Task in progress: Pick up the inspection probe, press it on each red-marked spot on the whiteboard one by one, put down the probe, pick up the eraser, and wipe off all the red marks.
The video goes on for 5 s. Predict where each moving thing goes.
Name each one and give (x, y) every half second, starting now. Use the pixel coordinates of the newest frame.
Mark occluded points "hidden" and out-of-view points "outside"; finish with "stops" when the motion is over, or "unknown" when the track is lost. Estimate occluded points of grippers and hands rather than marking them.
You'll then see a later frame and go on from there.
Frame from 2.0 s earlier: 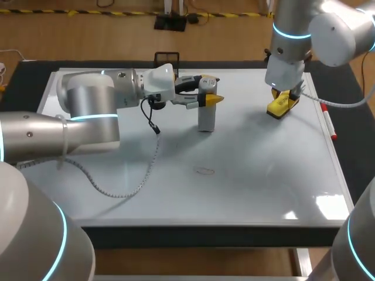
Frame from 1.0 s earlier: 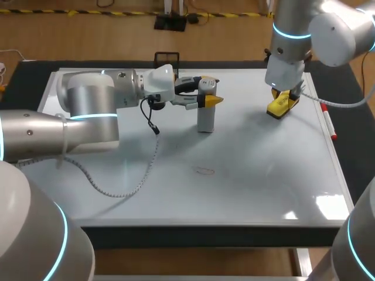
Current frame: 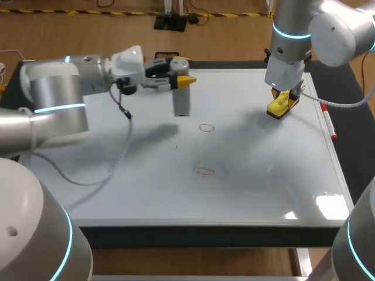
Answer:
gray cylindrical inspection probe: (181, 87) (141, 82) (105, 88) (93, 89) stops
yellow whiteboard eraser: (284, 104) (284, 104) (284, 104) (280, 104) (262, 105) (222, 114) (200, 122) (191, 125) (192, 128) (197, 129) (207, 128)
robot's left gripper: (188, 69) (146, 61) (108, 67) (96, 68) stops
robot's right gripper: (284, 101) (284, 101) (284, 101) (284, 101) (264, 101) (224, 110) (197, 119) (192, 121) (192, 124) (197, 125) (207, 125)

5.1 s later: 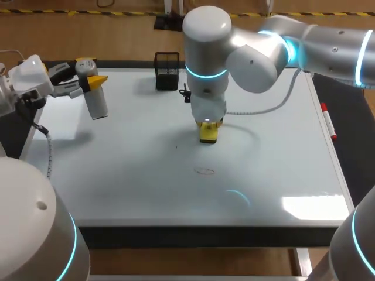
gray cylindrical inspection probe: (93, 89) (93, 89) (93, 89) (93, 89) (93, 89) (97, 93) (109, 103) (120, 112) (147, 127) (178, 138) (199, 143)
yellow whiteboard eraser: (209, 128) (217, 126) (228, 114) (250, 105) (261, 103) (268, 102) stops
robot's left gripper: (95, 68) (95, 68) (95, 68) (95, 68) (95, 68) (95, 68) (99, 71) (123, 91) (153, 112) (190, 123) (210, 128)
robot's right gripper: (210, 125) (218, 123) (229, 111) (252, 101) (270, 99) stops

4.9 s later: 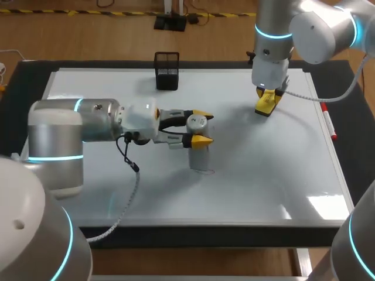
gray cylindrical inspection probe: (198, 142) (203, 146) (204, 148) (204, 148) (202, 145) (186, 131) (155, 120) (121, 111) (101, 109) (93, 108) (93, 108)
yellow whiteboard eraser: (268, 102) (268, 102) (268, 102) (268, 102) (268, 102) (268, 102) (268, 102) (268, 102) (268, 102) (267, 102) (258, 106)
robot's left gripper: (208, 127) (213, 131) (214, 133) (215, 134) (213, 130) (197, 115) (166, 103) (128, 94) (98, 88) stops
robot's right gripper: (270, 98) (270, 98) (270, 98) (270, 98) (270, 98) (270, 98) (270, 98) (270, 98) (270, 98) (270, 98) (260, 101)

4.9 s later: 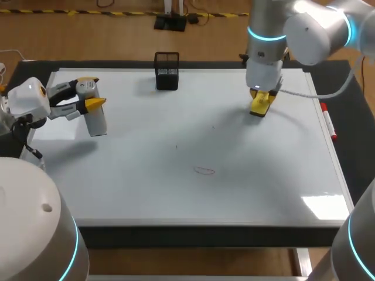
yellow whiteboard eraser: (262, 102) (242, 125) (222, 147) (202, 163) (189, 168) (188, 167) (193, 167) (207, 165) (217, 164) (221, 157) (224, 148)
robot's right gripper: (264, 98) (244, 120) (223, 143) (203, 159) (187, 164) (186, 165) (194, 164) (208, 163) (219, 162) (224, 153) (225, 144)

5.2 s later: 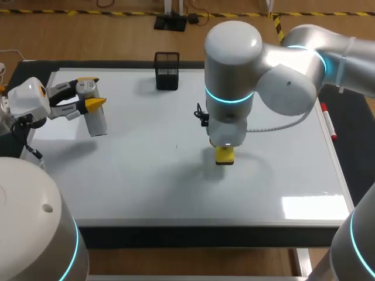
yellow whiteboard eraser: (224, 148) (221, 139) (213, 114) (211, 98) (208, 88) (207, 84) stops
robot's right gripper: (225, 144) (223, 135) (214, 110) (212, 94) (209, 83) (209, 81) (209, 79) (208, 79) (211, 79) (220, 75) (229, 62)

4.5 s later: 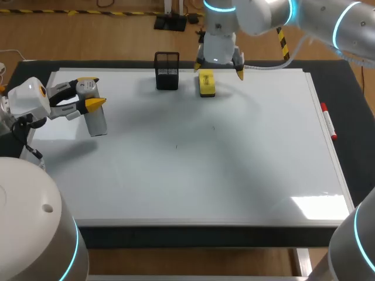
gray cylindrical inspection probe: (93, 108) (93, 108) (93, 108) (93, 108) (93, 108) (94, 104) (105, 80) (122, 52) (139, 35) (152, 28) (160, 30)
robot's left gripper: (96, 89) (96, 89) (96, 89) (96, 89) (96, 89) (96, 89) (107, 62) (126, 33) (143, 13) (159, 7) (164, 9)
robot's right gripper: (220, 75) (229, 62) (241, 51) (253, 48) stops

